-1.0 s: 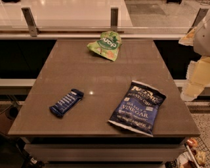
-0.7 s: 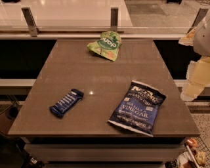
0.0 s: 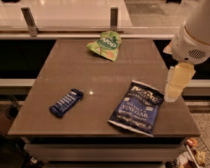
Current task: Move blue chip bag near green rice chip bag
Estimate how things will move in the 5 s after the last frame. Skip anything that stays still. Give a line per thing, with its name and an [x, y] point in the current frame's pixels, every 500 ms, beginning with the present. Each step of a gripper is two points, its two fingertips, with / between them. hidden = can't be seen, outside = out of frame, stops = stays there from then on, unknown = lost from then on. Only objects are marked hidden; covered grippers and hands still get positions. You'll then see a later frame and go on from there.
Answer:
blue chip bag: [137, 108] [137, 108] [137, 108] [137, 108] [134, 109] [130, 110] [132, 108] [133, 108] [133, 107] [134, 104] [135, 85]
robot gripper: [169, 99]/[164, 51] [160, 108]/[156, 65] [154, 115]/[152, 74] [148, 121]/[147, 82] [140, 122]/[140, 88] [133, 119]/[134, 95] [132, 112]/[133, 105] [132, 111]/[133, 106] [132, 111]/[133, 106] [133, 107]/[134, 102] [135, 87]/[135, 82]

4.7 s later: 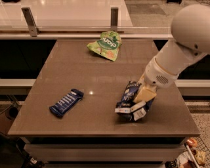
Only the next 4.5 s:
blue chip bag: [135, 101] [134, 78] [134, 61] [132, 49] [130, 40] [131, 34] [135, 31] [138, 30] [139, 29] [138, 30]
robot gripper: [135, 102]/[135, 97] [135, 79]/[135, 74] [135, 62]/[135, 57] [133, 50]/[133, 46] [131, 41]/[131, 37] [131, 35]/[131, 31] [135, 33]/[135, 29] [137, 31]/[136, 27] stops

